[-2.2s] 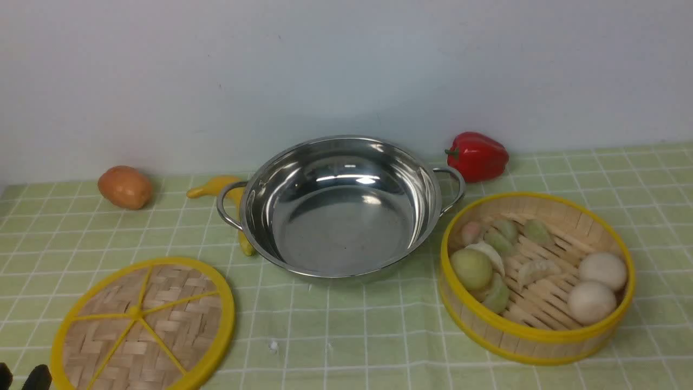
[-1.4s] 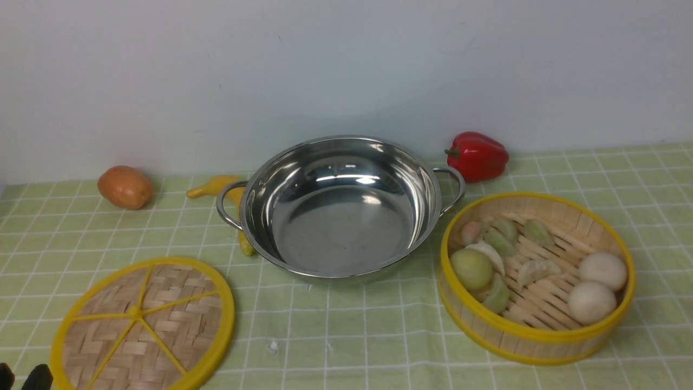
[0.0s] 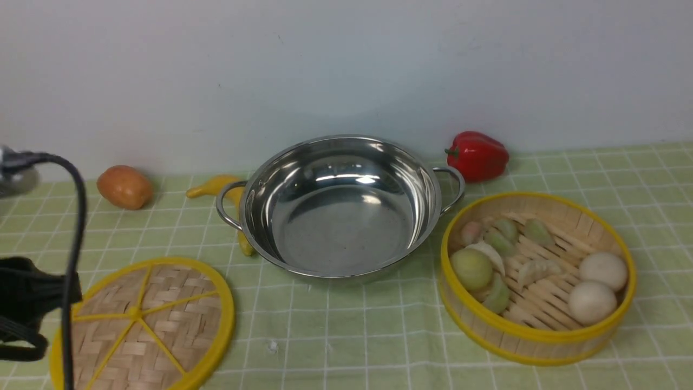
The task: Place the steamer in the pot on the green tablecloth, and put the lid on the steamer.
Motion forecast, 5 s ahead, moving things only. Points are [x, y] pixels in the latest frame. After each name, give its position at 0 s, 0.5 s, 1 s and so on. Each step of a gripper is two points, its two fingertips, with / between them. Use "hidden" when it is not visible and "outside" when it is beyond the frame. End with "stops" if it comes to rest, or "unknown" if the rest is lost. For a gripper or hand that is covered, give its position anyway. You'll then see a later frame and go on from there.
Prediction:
bamboo steamer with dumplings: [537, 277] [537, 277] [537, 277] [551, 289] [555, 220] [415, 151] [357, 171] [345, 194] [341, 205] stops
robot's left gripper: [15, 287]/[49, 281] [63, 344]/[93, 343] [66, 334]/[96, 333] [68, 328]/[98, 328] [68, 328]/[98, 327] [68, 328]/[98, 327] [68, 328]/[98, 327] [68, 328]/[98, 327] [73, 312]/[103, 312] [102, 285]/[129, 285] [117, 308]/[141, 306]
robot's right gripper: outside [621, 207]/[641, 202] [605, 237]/[622, 231] [620, 255]/[625, 253] [656, 210]/[666, 208] [497, 101]/[506, 100] [416, 138]/[423, 138] [407, 181]/[414, 181] [398, 177]/[415, 176] [439, 72]/[477, 65] [618, 36]/[675, 24]

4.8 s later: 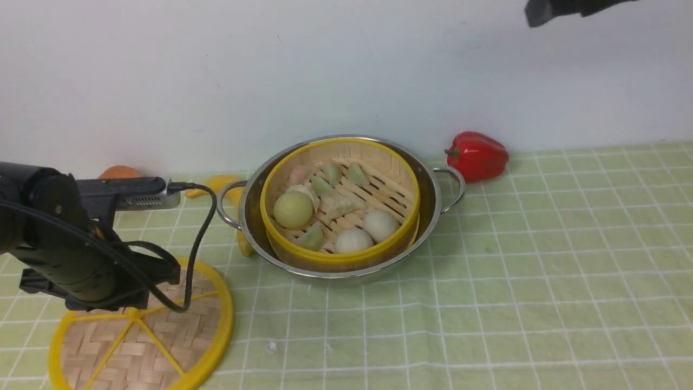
yellow-rimmed woven lid: [143, 329] [143, 329] [117, 327] [238, 245] [336, 181] [338, 186] [339, 192] stops
robot's left gripper: [121, 297]/[146, 296] [129, 312]/[152, 310] [114, 306]/[127, 304] [215, 126]/[228, 127] [331, 149]/[342, 152] [335, 165]/[345, 168] [334, 169]/[344, 172] [332, 158]/[359, 166] outside outside [142, 258]/[142, 258]
robot's right gripper: [529, 20]/[577, 12] outside outside outside outside outside outside outside outside outside outside

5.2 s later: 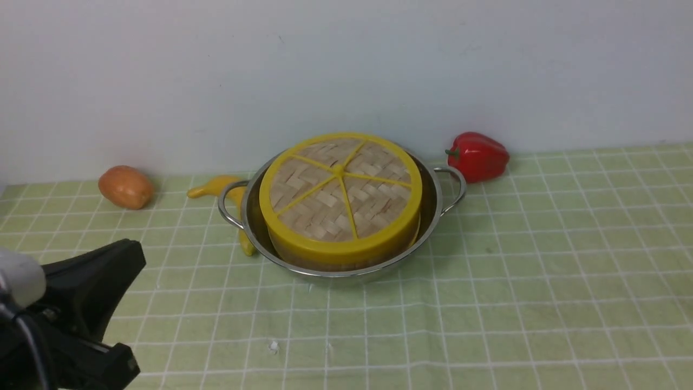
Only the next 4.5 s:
robot's left gripper: [139, 256]/[139, 256] [74, 240]/[77, 241] [12, 366]/[19, 366] [10, 366]/[20, 366] [9, 366]/[22, 366] [7, 366]/[24, 366] [5, 366]/[26, 366] [3, 366]/[28, 366] stops

